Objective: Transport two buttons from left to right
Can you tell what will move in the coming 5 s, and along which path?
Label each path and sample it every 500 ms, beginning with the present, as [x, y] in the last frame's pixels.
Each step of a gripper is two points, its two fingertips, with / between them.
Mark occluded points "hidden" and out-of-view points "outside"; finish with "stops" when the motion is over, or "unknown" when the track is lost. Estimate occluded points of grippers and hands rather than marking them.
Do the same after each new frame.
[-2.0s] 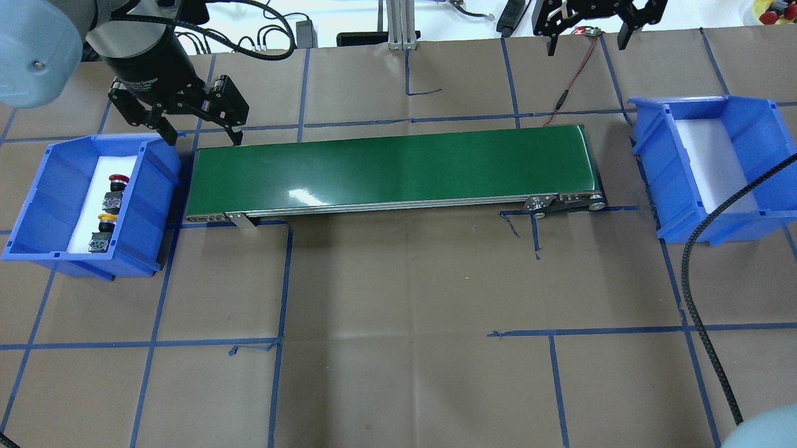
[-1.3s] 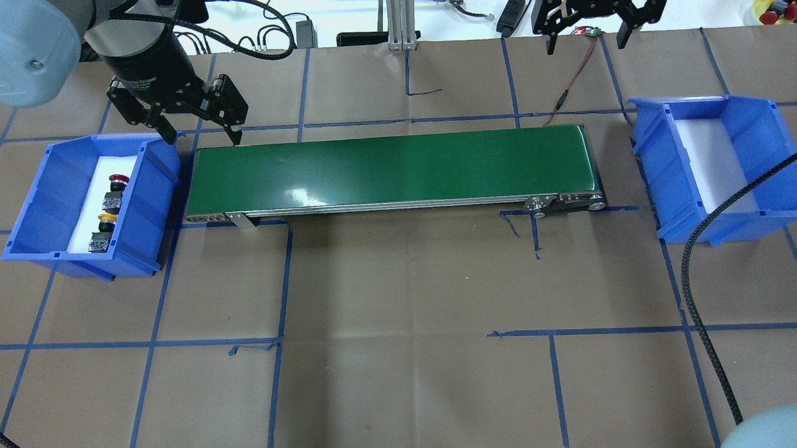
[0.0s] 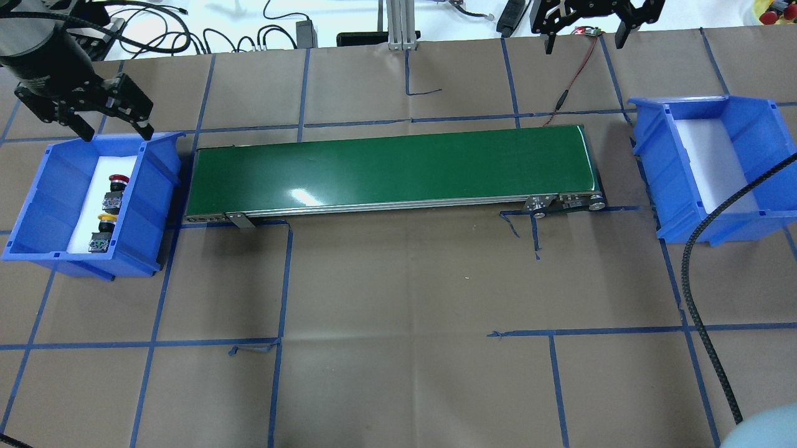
yellow-capped push button: [103, 233] [103, 233] [103, 233] [103, 233] [103, 233] [103, 233] [103, 233] [101, 233] [86, 216] [65, 191] [80, 163]
robot's left gripper: [95, 138]/[151, 136] [28, 153]/[79, 154] [20, 170]/[68, 169] [46, 182]/[91, 182] [66, 204]/[109, 203] [80, 220]/[121, 219] [87, 226]/[126, 225] [101, 230]/[119, 229] [87, 220]/[102, 219] [47, 189]/[63, 188] [73, 155]/[89, 153]
robot's right gripper: [551, 49]/[615, 44] [551, 50]/[615, 45] [551, 49]/[615, 44] [551, 48]/[616, 44] [551, 48]/[616, 43] [552, 48]/[616, 44] [552, 49]/[616, 44] [552, 53]/[617, 48] [551, 58]/[614, 53] [551, 58]/[619, 57] [548, 113]/[620, 113]

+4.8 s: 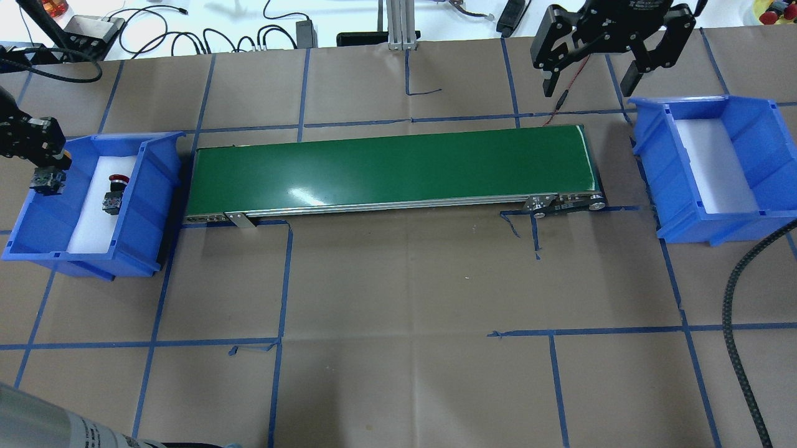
yellow-capped push button: [51, 174] [133, 146] [215, 147] [241, 162] [252, 166] [264, 170] [275, 169] [285, 169] [295, 168] [306, 168] [316, 167]
robot's left gripper: [49, 169]/[66, 167] [132, 137]/[150, 135] [211, 139]/[228, 138] [237, 155]/[253, 155] [242, 163]/[259, 163] [220, 149]/[264, 146] [200, 136]/[249, 133] [176, 131]/[228, 127] [105, 136]/[156, 135] [40, 157]/[88, 158] [38, 169]/[83, 171]
robot's right gripper: [549, 91]/[620, 92] [549, 147]/[619, 146] [557, 148]/[627, 144] [558, 150]/[629, 145] [557, 154]/[628, 149] [557, 148]/[627, 144] [551, 131]/[621, 127] stops

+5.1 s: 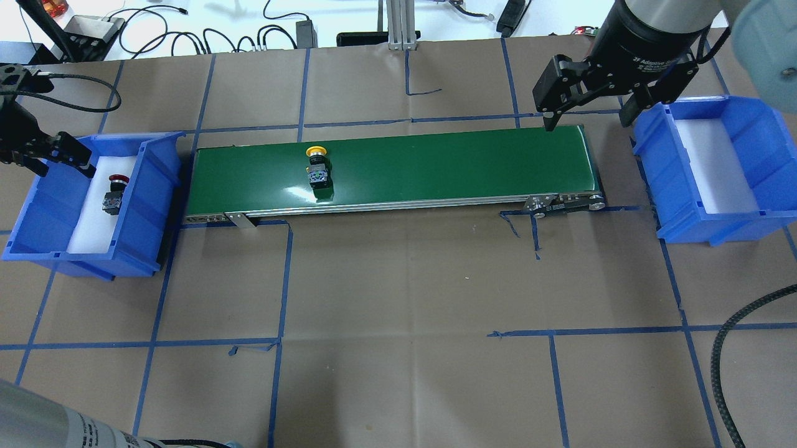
yellow-capped push button: [319, 167] [329, 167] [339, 166] [349, 165] [359, 164] [369, 163] [377, 163] [386, 162] [395, 162] [405, 161] [415, 161]
red-capped push button: [115, 194] [115, 194] [115, 194] [115, 194] [115, 194] [113, 195] [95, 184] [61, 167] [107, 146] [169, 142] [196, 156]
robot's left gripper: [45, 172]/[90, 173] [75, 175]/[117, 176] [93, 180]/[133, 180] [99, 183]/[135, 183] [106, 187]/[132, 187] [112, 190]/[127, 190] [95, 179]/[109, 179] [58, 160]/[75, 160] [95, 140]/[112, 139] [165, 134]/[182, 134] [199, 149]/[216, 148]
robot's right gripper: [549, 125]/[619, 121] [549, 123]/[618, 119] [549, 123]/[618, 120] [549, 123]/[618, 120] [549, 123]/[618, 120] [549, 124]/[617, 121] [549, 125]/[618, 121] [550, 130]/[618, 126] [548, 138]/[615, 134] [542, 135]/[606, 131] [532, 135]/[593, 132]

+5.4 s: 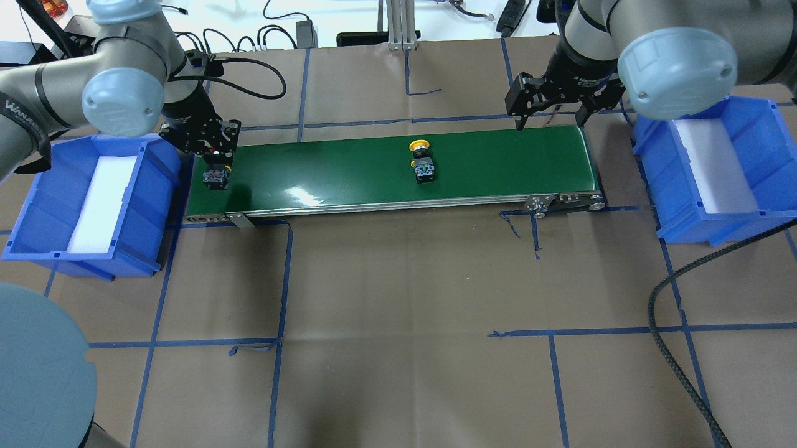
yellow-capped push button: [422, 161] [433, 159] [443, 159] [454, 158] [464, 158] [474, 157] [485, 157] [497, 157] [518, 146] [542, 130] [567, 114]
red-capped push button: [217, 169] [224, 173] [232, 174] [242, 174] [252, 173] [262, 173] [273, 172] [284, 171] [295, 170] [306, 170] [317, 169]
robot's left gripper: [213, 163]/[229, 162] [219, 167]/[235, 166] [222, 166]/[240, 165] [201, 144]/[246, 141] [181, 124]/[231, 118] [182, 131]/[239, 123] [181, 158]/[240, 149] [178, 163]/[239, 154] stops
robot's right gripper: [521, 125]/[576, 122] [516, 122]/[568, 119] [512, 138]/[563, 136] [510, 137]/[561, 138] [510, 139]/[560, 140] [507, 140]/[557, 140] [497, 139]/[543, 139] [491, 147]/[536, 147] [489, 154]/[534, 154] [501, 161]/[524, 161] [536, 129]/[559, 130]

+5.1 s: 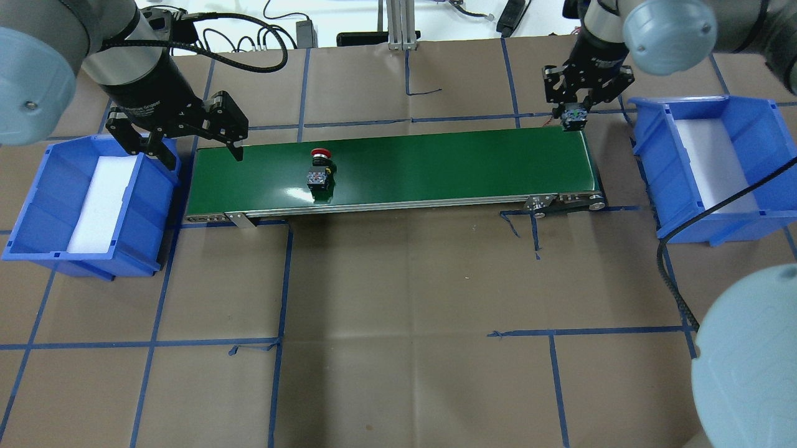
yellow-capped push button: [573, 111] [676, 98] [758, 124] [740, 165] [726, 187] [722, 196] stops
red-capped push button: [320, 169] [330, 168] [342, 168] [353, 167] [365, 166] [376, 165] [388, 164] [400, 163] [411, 163] [423, 162] [434, 161]
robot's right gripper: [555, 117]/[578, 117] [672, 90]/[697, 89] [748, 129]/[773, 126] [723, 170]/[746, 167] [713, 191]/[734, 189] [708, 206]/[729, 204] [704, 195]/[743, 192] [715, 172]/[764, 168] [725, 111]/[783, 107] [623, 68]/[686, 66] [514, 96]/[574, 93]

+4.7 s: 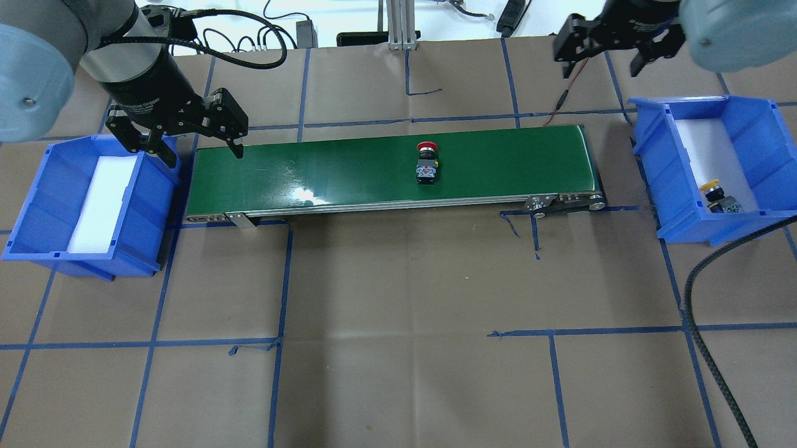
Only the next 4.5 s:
red-capped push button: [427, 162] [439, 161] [450, 160] [462, 159] [473, 159] [485, 158] [496, 157] [505, 159] [527, 141] [587, 100]
robot's right gripper: [570, 73]/[631, 72] [506, 104]/[565, 101] [499, 118]/[555, 115] [490, 131]/[541, 130] [479, 135]/[527, 135] [477, 146]/[523, 146] [477, 155]/[520, 155] [490, 163]/[519, 163] [510, 154]/[531, 154] [565, 103]/[588, 103]

